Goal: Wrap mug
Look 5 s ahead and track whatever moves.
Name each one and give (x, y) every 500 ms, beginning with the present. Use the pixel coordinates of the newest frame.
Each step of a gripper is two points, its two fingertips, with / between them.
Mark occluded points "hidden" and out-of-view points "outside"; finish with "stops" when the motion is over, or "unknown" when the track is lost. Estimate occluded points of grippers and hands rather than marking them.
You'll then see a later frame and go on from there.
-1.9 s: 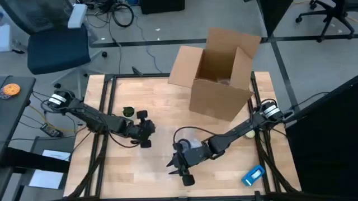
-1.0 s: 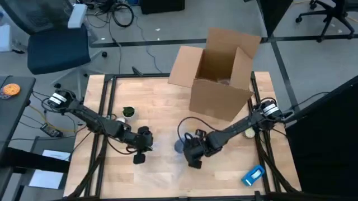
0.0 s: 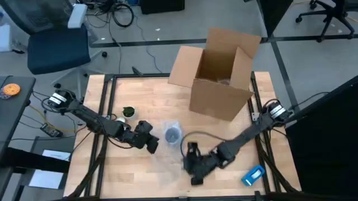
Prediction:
bubble wrap sheet: (167, 151) (167, 143) (167, 143) (168, 144) (168, 144) (168, 144) (169, 140) (170, 137) (171, 138) (170, 137) (171, 134)
left gripper: (150, 146)/(151, 144) (149, 141)/(150, 139) (149, 141)/(150, 139) (149, 141)/(150, 140) (149, 142)/(150, 140) (149, 142)/(150, 140) (163, 141)/(163, 139) (167, 134)/(167, 133) (162, 132)/(162, 131) stops
right gripper: (184, 169)/(184, 160) (175, 173)/(175, 164) (177, 167)/(179, 159) (181, 163)/(184, 155) (180, 166)/(184, 158) (176, 162)/(179, 155) (176, 148)/(177, 146) (174, 133)/(175, 131) (172, 127)/(173, 125) (169, 124)/(169, 122) (163, 117)/(163, 116)

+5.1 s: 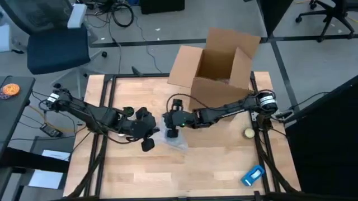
left gripper: (160, 131)/(160, 129) (161, 131)/(161, 129) (161, 131)/(161, 130) (162, 131)/(162, 130) (162, 132)/(162, 130) (162, 132)/(162, 130) (162, 130)/(162, 129) (163, 124)/(162, 122) (163, 120)/(163, 118) stops
right gripper: (162, 116)/(162, 114) (160, 113)/(160, 112) (159, 111)/(160, 107) (160, 108)/(160, 102) (161, 107)/(161, 101) (165, 109)/(165, 102) (170, 139)/(171, 131) (168, 163)/(168, 156) (167, 151)/(167, 145) (167, 131)/(167, 126) (168, 120)/(168, 116)

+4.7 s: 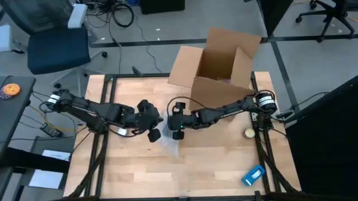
bubble wrap sheet: (168, 134) (169, 132) (169, 130) (169, 129) (169, 129) (169, 128) (169, 128) (169, 128) (170, 126) stops
right gripper: (168, 123)/(168, 118) (167, 119)/(167, 115) (167, 115)/(167, 112) (167, 115)/(167, 113) (167, 118)/(167, 115) (167, 120)/(167, 118) (168, 119)/(168, 116) (169, 117)/(169, 115) (171, 113)/(171, 110) (171, 114)/(170, 110) (178, 120)/(177, 114)

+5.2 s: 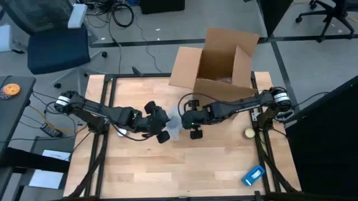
bubble wrap sheet: (171, 124) (171, 124) (169, 126) (168, 128) stops
left gripper: (171, 120)/(170, 118) (171, 121)/(170, 119) (171, 121)/(170, 119) (171, 119)/(171, 118) (172, 118)/(172, 116) (171, 119)/(170, 117) (171, 123)/(170, 120) (171, 127)/(169, 123) (170, 132)/(168, 127) (170, 137)/(166, 129) (170, 137)/(163, 127)
right gripper: (182, 123)/(181, 117) (180, 123)/(179, 118) (176, 126)/(176, 121) (177, 131)/(177, 127) (175, 123)/(175, 119) (173, 123)/(173, 119) (173, 123)/(173, 119) (173, 123)/(173, 119) (173, 124)/(173, 120) (176, 125)/(176, 120) (176, 129)/(175, 122)

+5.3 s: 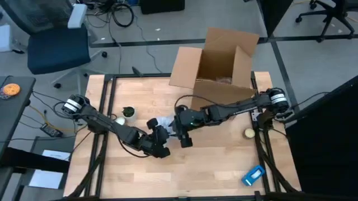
blue-grey mug: (168, 127) (167, 128) (168, 128) (170, 129) (173, 130) (185, 135) (191, 135) (192, 134) stops
bubble wrap sheet: (168, 130) (167, 130) (168, 131) (169, 132) (172, 132) (185, 136) (192, 136) (193, 135) (193, 135) (192, 134) (194, 132)
left gripper: (169, 137)/(162, 127) (172, 137)/(164, 128) (172, 137)/(166, 129) (162, 137)/(159, 131) (157, 137)/(155, 133) (168, 140)/(167, 136) (172, 143)/(172, 139) (171, 144)/(171, 140) stops
right gripper: (169, 135)/(168, 126) (167, 131)/(166, 123) (169, 133)/(168, 125) (170, 133)/(168, 125) (172, 134)/(171, 126) (184, 137)/(183, 130) (189, 137)/(188, 130) (190, 136)/(189, 129) (190, 137)/(189, 130) (190, 136)/(189, 129) (191, 134)/(190, 127)

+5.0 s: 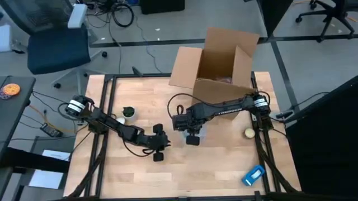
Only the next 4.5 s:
right gripper: (191, 134)/(190, 127) (191, 137)/(190, 130) (190, 138)/(189, 131) (190, 139)/(189, 132) stops

